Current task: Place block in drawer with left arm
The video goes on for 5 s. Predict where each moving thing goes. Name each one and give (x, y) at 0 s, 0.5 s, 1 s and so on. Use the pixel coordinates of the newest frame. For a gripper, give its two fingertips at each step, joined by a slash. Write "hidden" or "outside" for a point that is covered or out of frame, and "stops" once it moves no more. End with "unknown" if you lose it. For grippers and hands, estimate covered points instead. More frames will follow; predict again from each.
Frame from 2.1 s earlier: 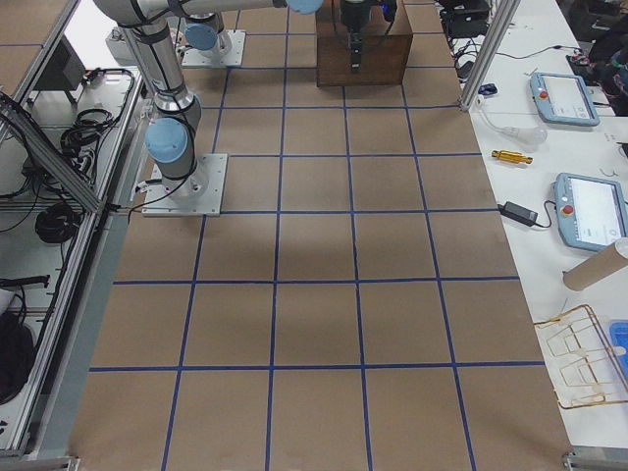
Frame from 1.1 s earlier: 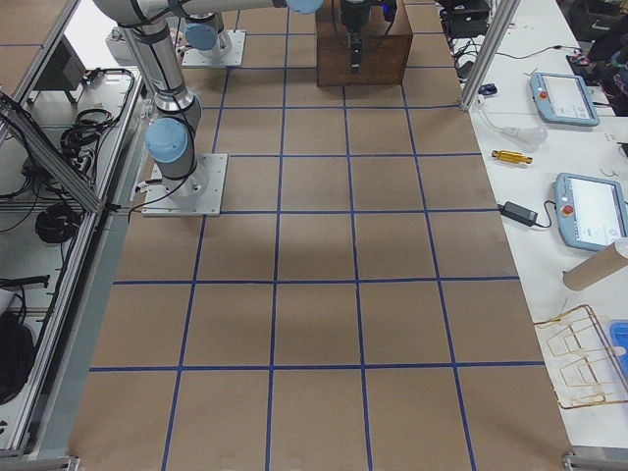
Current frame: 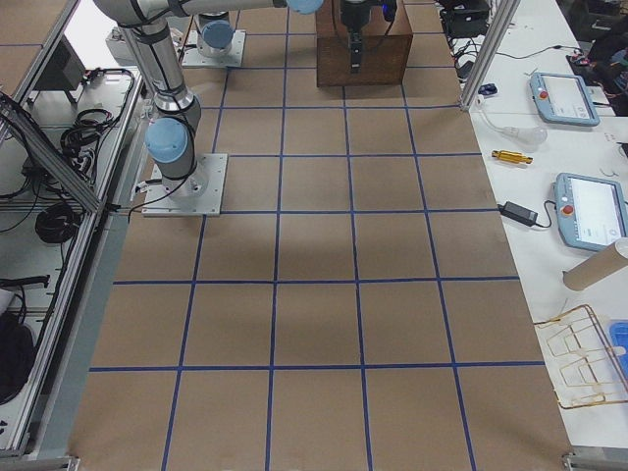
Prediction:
robot's left gripper: outside (316, 4)/(318, 5) (316, 15)/(318, 16) (315, 18)/(317, 21) (315, 22)/(317, 24) (314, 24)/(316, 27) (316, 28)/(317, 30) stops

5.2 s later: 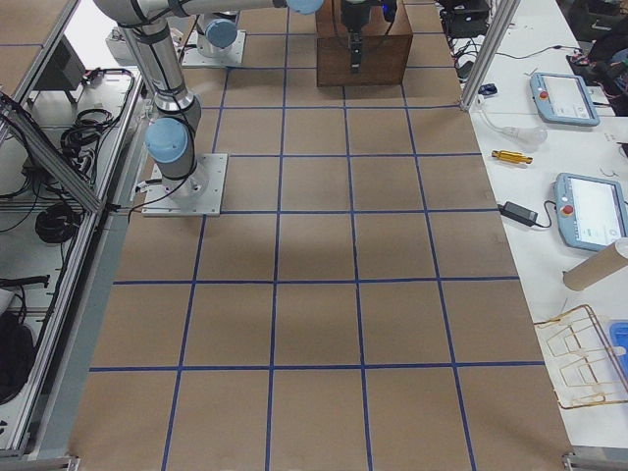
robot's left gripper: (314, 29)/(316, 32) (314, 27)/(316, 29) (313, 24)/(316, 27) (312, 21)/(315, 24) (311, 20)/(314, 22) (311, 18)/(314, 21) (311, 17)/(314, 20) (310, 15)/(313, 18) (310, 14)/(313, 17) (310, 13)/(313, 15) (311, 8)/(314, 11)

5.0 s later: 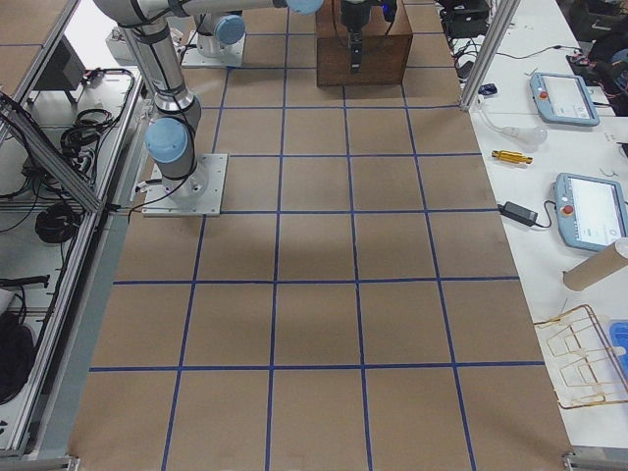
robot's left gripper: (311, 9)/(313, 12) outside/(316, 2) outside outside (315, 5)/(299, 4) (312, 8)/(296, 5) (310, 10)/(294, 7) (308, 14)/(293, 11) (308, 16)/(293, 13) stops

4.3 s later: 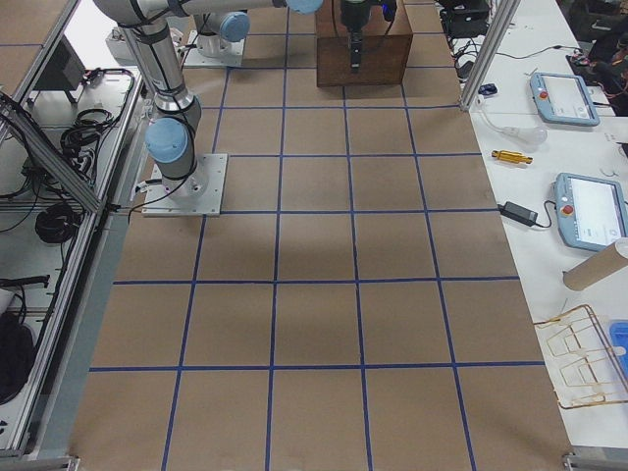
robot's left gripper: (307, 17)/(294, 15) (305, 18)/(296, 16) (305, 18)/(296, 15) (312, 7)/(302, 5) outside (331, 1)/outside (330, 13)/(319, 10) (328, 17)/(317, 14) (326, 20)/(315, 16) stops

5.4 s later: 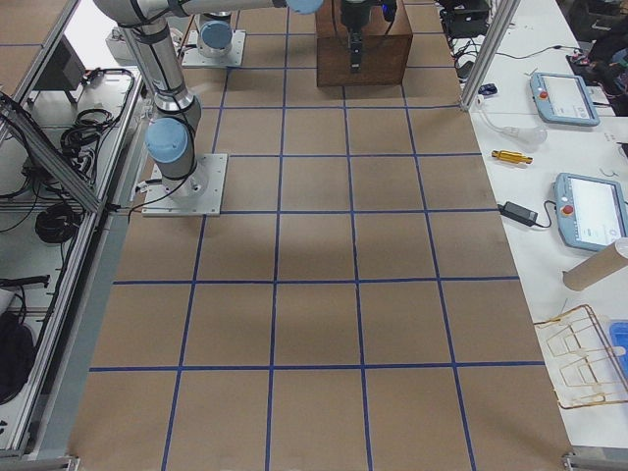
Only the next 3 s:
robot's left gripper: (331, 19)/(316, 15) outside outside outside/(320, 0) outside/(320, 6) stops

